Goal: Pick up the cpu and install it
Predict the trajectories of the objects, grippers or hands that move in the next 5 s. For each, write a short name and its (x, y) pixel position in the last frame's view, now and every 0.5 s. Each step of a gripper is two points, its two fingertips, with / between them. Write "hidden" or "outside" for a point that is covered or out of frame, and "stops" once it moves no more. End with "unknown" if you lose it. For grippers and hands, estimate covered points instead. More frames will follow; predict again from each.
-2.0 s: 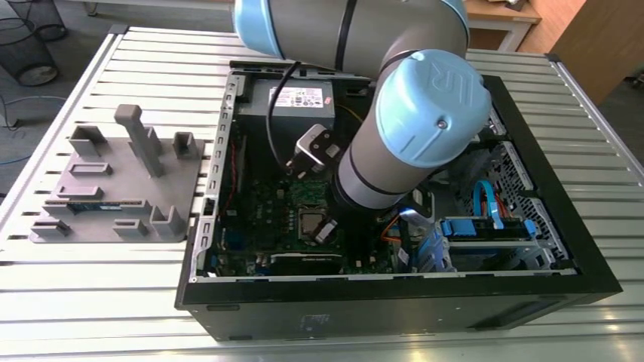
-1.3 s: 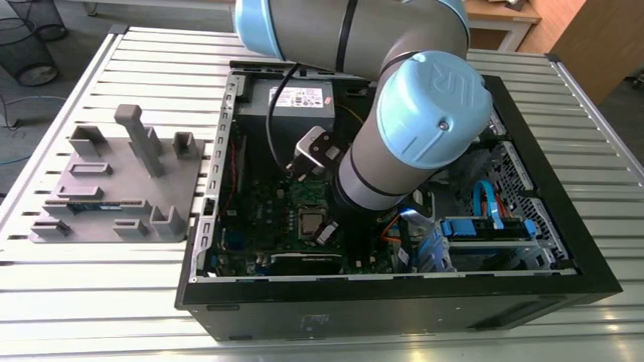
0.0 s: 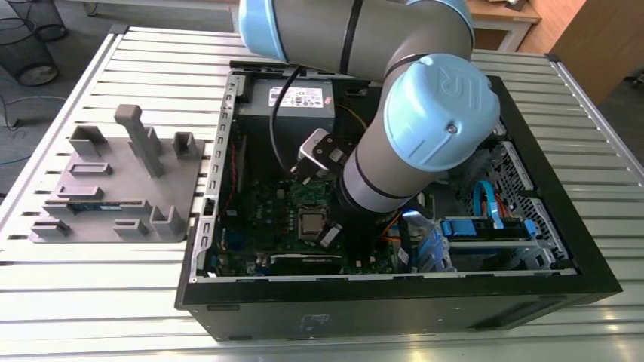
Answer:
gripper: (336, 232)/(336, 232) (336, 232)/(336, 232) (336, 232)/(336, 232) (336, 231)/(336, 231) (336, 230)/(336, 230) (337, 229)/(336, 229) (337, 227)/(336, 228) (336, 225)/(336, 226) (337, 223)/(337, 224) stops

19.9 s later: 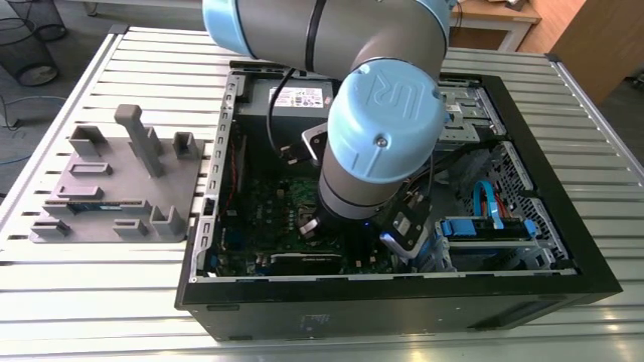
gripper: (339, 232)/(338, 233) (338, 233)/(338, 233) (338, 231)/(338, 231) (339, 227)/(339, 228) (339, 227)/(339, 227) (336, 226)/(336, 226) (333, 222)/(332, 222) (330, 219)/(330, 219) (331, 214)/(331, 214) (332, 214)/(331, 215) (329, 220)/(329, 221)

